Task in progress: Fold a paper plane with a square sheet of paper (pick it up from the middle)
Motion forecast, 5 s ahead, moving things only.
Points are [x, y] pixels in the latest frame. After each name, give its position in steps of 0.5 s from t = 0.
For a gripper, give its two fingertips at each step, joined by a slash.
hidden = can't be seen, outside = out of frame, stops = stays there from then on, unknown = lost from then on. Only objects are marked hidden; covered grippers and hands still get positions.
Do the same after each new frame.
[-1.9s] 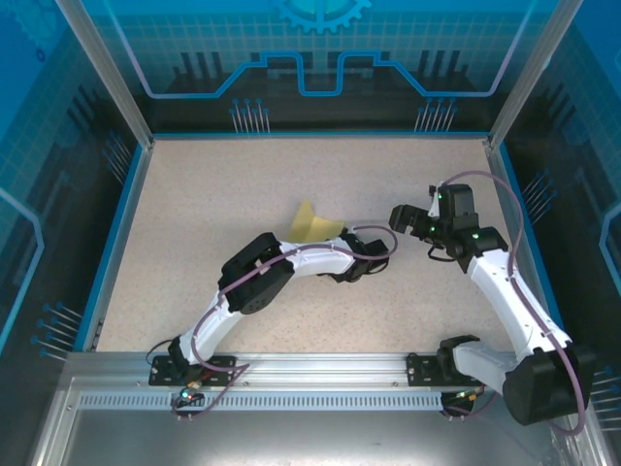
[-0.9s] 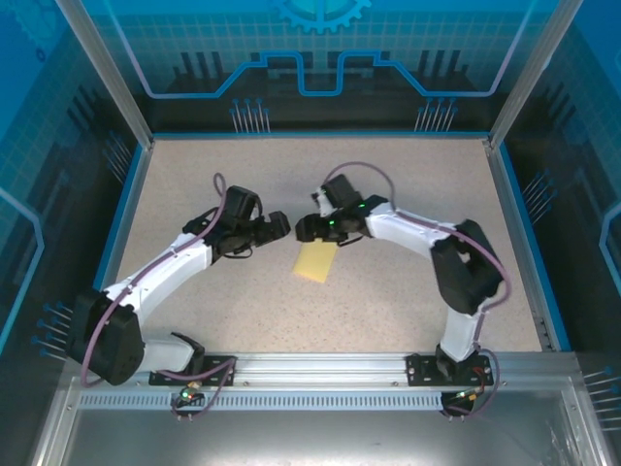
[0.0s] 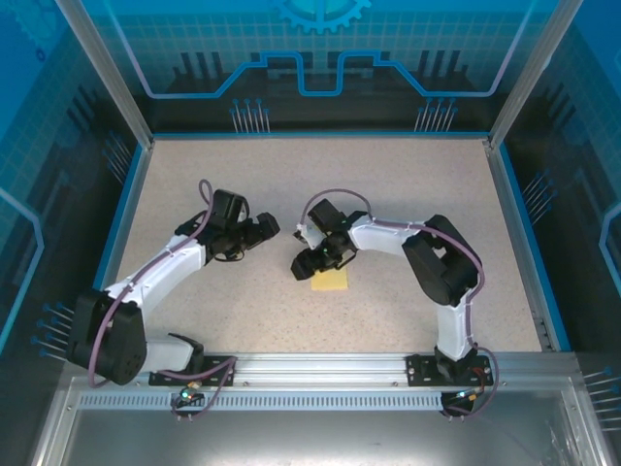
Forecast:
robot's left gripper: [245, 246]/[273, 230] [297, 243]/[318, 234] [320, 243]/[331, 238] [317, 244]/[327, 240] [316, 246]/[326, 242] [315, 250]/[325, 246] [315, 251]/[325, 246] [315, 250]/[325, 246] [315, 250]/[325, 246] [316, 243]/[325, 239] [315, 244]/[325, 240]
robot's right gripper: [296, 277]/[310, 272] [326, 262]/[347, 264] [338, 264]/[358, 271] [338, 275]/[354, 281] [335, 281]/[350, 287] [332, 280]/[343, 284] [339, 281]/[344, 284] [337, 274]/[337, 274] [325, 266]/[326, 266] stops

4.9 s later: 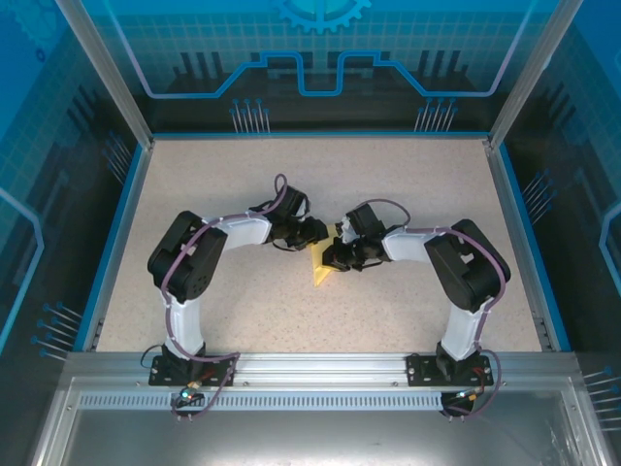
robot's left gripper: [316, 242]/[325, 238] [315, 245]/[324, 241] [315, 245]/[324, 241] [315, 245]/[324, 241] [315, 245]/[324, 241] [315, 245]/[324, 241] [301, 229]/[310, 224] [298, 240]/[301, 238] [316, 261]/[316, 261] stops

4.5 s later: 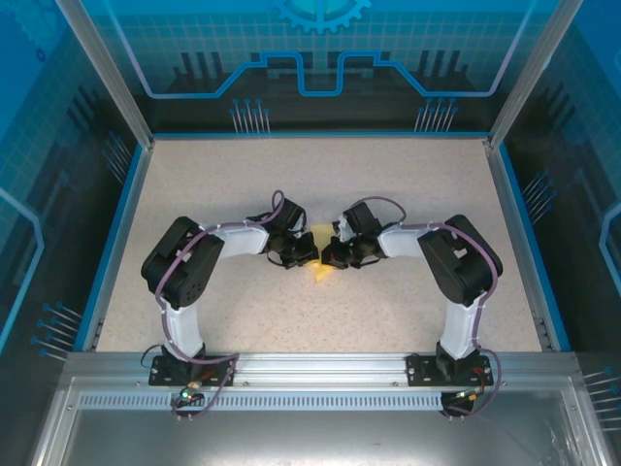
robot's right gripper: [321, 264]/[321, 264] [329, 263]/[329, 263] [336, 259]/[336, 259] [329, 247]/[329, 247] [335, 248]/[335, 248] [339, 240]/[339, 240] [323, 274]/[323, 274] [318, 274]/[318, 274] [318, 280]/[318, 280] [320, 285]/[320, 285] [318, 272]/[318, 272]

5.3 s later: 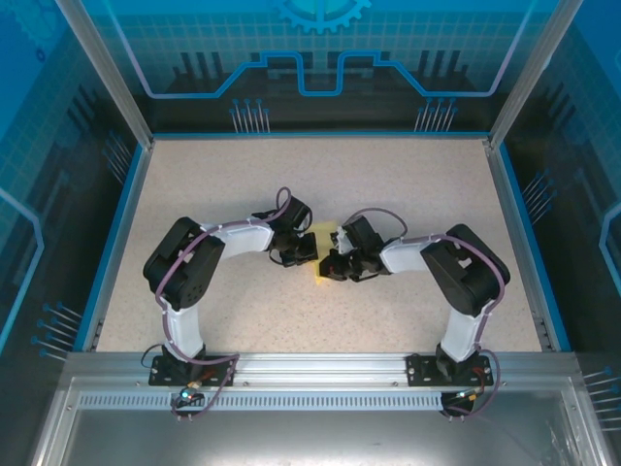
yellow sheet of paper: [325, 249] [325, 248] [327, 247] [331, 253] [332, 254] stops
robot's left gripper: [312, 261]/[312, 261] [313, 257]/[313, 257] [314, 256]/[314, 256] [309, 262]/[314, 262] [314, 279]/[314, 279] stops
robot's right gripper: [320, 275]/[320, 275] [333, 256]/[333, 256] [332, 246]/[332, 246] [338, 259]/[338, 259] [329, 265]/[329, 265] [322, 272]/[322, 272] [329, 271]/[329, 271] [336, 259]/[336, 259] [326, 268]/[326, 268] [324, 272]/[324, 272] [323, 276]/[323, 276]

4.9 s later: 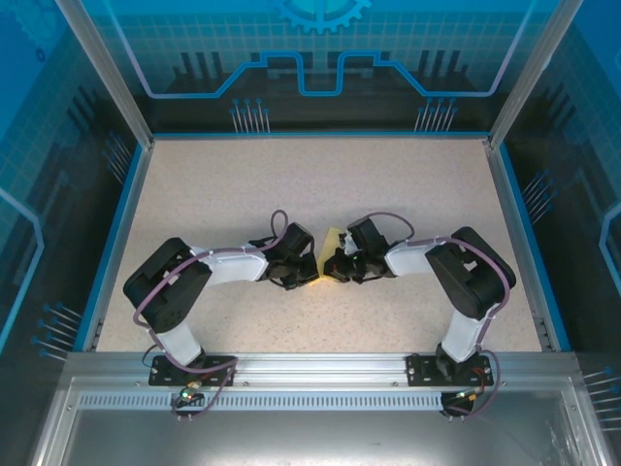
robot's left gripper: [314, 279]/[314, 279] [314, 279]/[314, 279] [314, 279]/[314, 279] [324, 262]/[328, 261] [321, 265]/[322, 265] [320, 267]/[320, 266] [320, 267]/[320, 267] [320, 267]/[320, 267] [317, 267]/[321, 266] [307, 265]/[329, 268] [312, 250]/[329, 264]
robot's right gripper: [323, 275]/[323, 275] [329, 275]/[329, 275] [355, 262]/[355, 262] [352, 251]/[361, 257] [346, 261]/[355, 269] [342, 259]/[352, 267] [346, 259]/[356, 268] [342, 259]/[350, 267] [344, 264]/[344, 264] [344, 252]/[344, 252] [341, 250]/[341, 250]

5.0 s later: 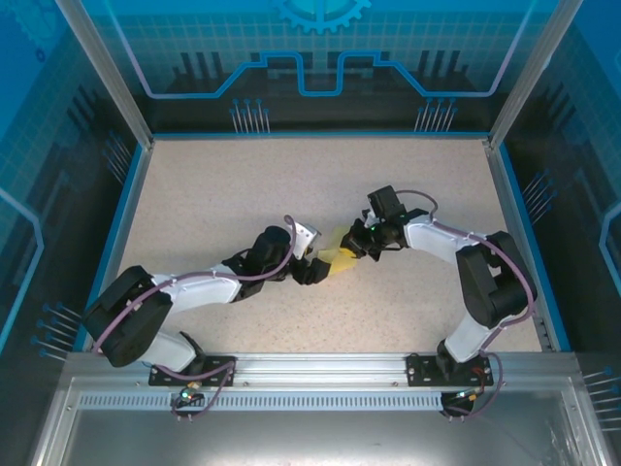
robot's left gripper: [312, 250]/[329, 264] [324, 264]/[334, 275] [328, 266]/[332, 271] [329, 269]/[329, 269] [328, 271]/[328, 271] [327, 272]/[327, 272] [328, 264]/[332, 271] [329, 265]/[330, 266] [324, 265]/[324, 265] [318, 256]/[318, 256] [320, 258]/[320, 258]
robot's right gripper: [341, 250]/[341, 250] [340, 251]/[340, 251] [340, 252]/[340, 252] [340, 242]/[352, 253] [338, 242]/[346, 250] [341, 257]/[341, 257] [340, 256]/[340, 256] [339, 256]/[339, 257] [340, 244]/[355, 257] [334, 250]/[344, 257] [326, 253]/[337, 261]

